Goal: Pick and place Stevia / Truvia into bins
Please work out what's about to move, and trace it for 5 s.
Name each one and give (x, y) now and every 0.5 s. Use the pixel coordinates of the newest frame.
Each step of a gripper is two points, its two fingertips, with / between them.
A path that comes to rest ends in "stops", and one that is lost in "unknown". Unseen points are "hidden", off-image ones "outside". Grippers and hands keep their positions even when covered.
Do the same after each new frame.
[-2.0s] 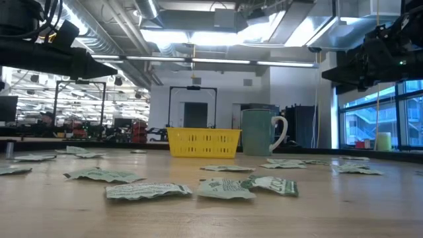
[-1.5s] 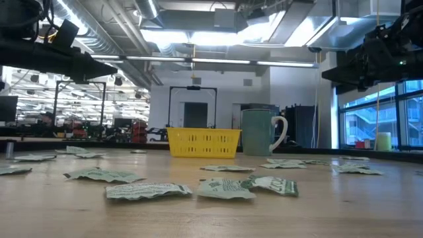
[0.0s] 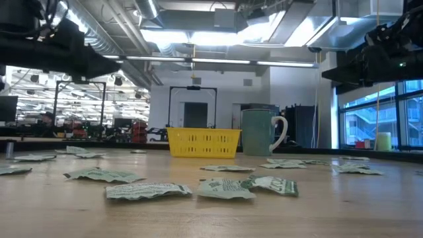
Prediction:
small sweetener packet: (138, 151) (138, 151) (138, 151) (138, 151) (138, 151) (138, 151) (154, 131) (183, 114) hidden hidden hidden
robot's left gripper: (120, 72)/(121, 70) (133, 95)/(136, 94) (143, 130)/(145, 131) (138, 145)/(141, 145) (136, 152)/(138, 153) (137, 152)/(138, 153) (145, 137)/(145, 137) (195, 103)/(195, 103) (196, 126)/(196, 126) (195, 131)/(195, 131) (195, 131)/(195, 130)

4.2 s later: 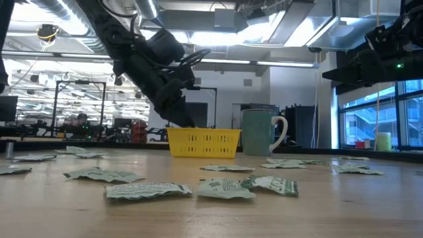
robot's left gripper: (195, 131)/(195, 131) (195, 131)/(195, 131) (198, 114)/(199, 113) (188, 61)/(188, 59) (180, 55)/(179, 53) (180, 55)/(179, 53) (180, 55)/(179, 53) (179, 57)/(179, 55) (179, 59)/(179, 57) (179, 59)/(179, 58) (178, 63)/(178, 62)
robot's right gripper: (322, 76)/(323, 76) (322, 76)/(323, 76) (322, 76)/(323, 76) (322, 64)/(322, 65) (304, 65)/(304, 66) (289, 84)/(289, 85) (288, 119)/(287, 119) (271, 134)/(270, 134) (277, 155)/(274, 154) (277, 158)/(273, 156) (276, 163)/(274, 161)

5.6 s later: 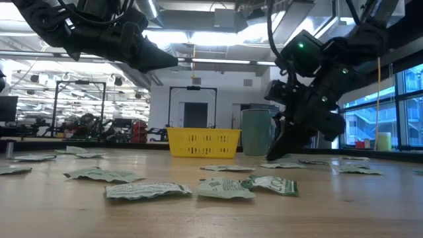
green sweetener packet: (280, 159) (252, 122) (233, 111) (217, 102) hidden hidden hidden hidden hidden hidden hidden
green sweetener packet: (314, 162) (314, 162) (314, 162) (314, 162) (314, 162) (314, 162) (314, 162) (314, 162) (314, 161) (312, 160) (276, 126)
robot's right gripper: (268, 156)/(267, 156) (242, 118)/(242, 118) (219, 98)/(219, 98) (209, 107)/(209, 107) (210, 127)/(210, 126) (217, 115)/(217, 114) (294, 121)/(292, 122) (315, 153)/(312, 153) (318, 160)/(316, 159) (313, 159)/(313, 159) (275, 124)/(275, 124)

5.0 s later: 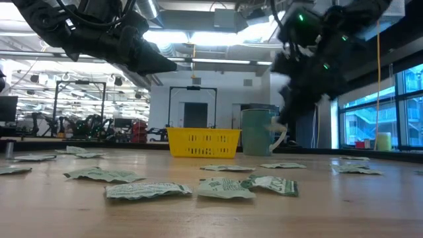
green sweetener packet: (276, 126) (236, 105) (220, 113) (220, 125) (218, 131) (213, 141) (209, 151) stops
robot's right gripper: (275, 124)/(275, 124) (221, 76)/(221, 76) (220, 118)/(220, 118) (221, 121)/(221, 121) (222, 122)/(222, 120) (282, 133)/(281, 133) (347, 151)/(345, 152) (346, 146)/(346, 145) (339, 140)/(342, 140) (341, 150)/(344, 149) (349, 161)/(351, 159)

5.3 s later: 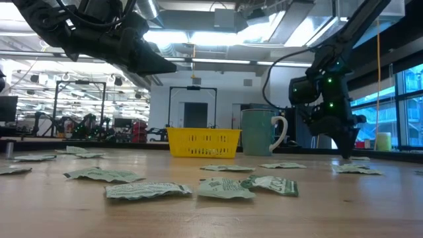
green sweetener packet: (355, 158) (337, 150) (285, 116) (236, 91) (225, 106) (214, 122) (216, 134) (215, 136) hidden hidden hidden
robot's left gripper: (176, 70)/(176, 69) (176, 70)/(176, 69) (176, 70)/(176, 69) (176, 70)/(176, 69) (176, 69)/(176, 68) (176, 69)/(176, 68) (176, 70)/(176, 69) (176, 70)/(176, 69) (175, 74)/(174, 73) (169, 84)/(168, 83) (134, 102)/(133, 102)
robot's right gripper: (351, 160)/(351, 160) (347, 147)/(347, 147) (274, 109)/(274, 110) (234, 65)/(234, 65) (223, 86)/(223, 86) (216, 112)/(216, 112) (220, 124)/(220, 124) (219, 122)/(218, 122) (224, 109)/(224, 110) (255, 120)/(253, 122) (265, 103)/(263, 104)

